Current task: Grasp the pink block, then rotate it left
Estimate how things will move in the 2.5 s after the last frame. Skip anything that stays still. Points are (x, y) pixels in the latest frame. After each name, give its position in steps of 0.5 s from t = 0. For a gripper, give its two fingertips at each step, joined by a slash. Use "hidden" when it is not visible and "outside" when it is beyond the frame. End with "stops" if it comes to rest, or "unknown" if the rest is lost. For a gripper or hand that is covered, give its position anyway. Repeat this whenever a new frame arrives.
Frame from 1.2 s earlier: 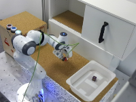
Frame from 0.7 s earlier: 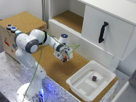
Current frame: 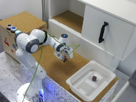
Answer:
pink block: (65, 58) (64, 55) (63, 52) hidden (62, 55) (61, 58)
gripper: (67, 57)/(65, 55) (67, 54)/(65, 52) (65, 52)/(63, 51) (65, 51)/(62, 51) (63, 53)/(61, 54) (62, 55)/(60, 56)

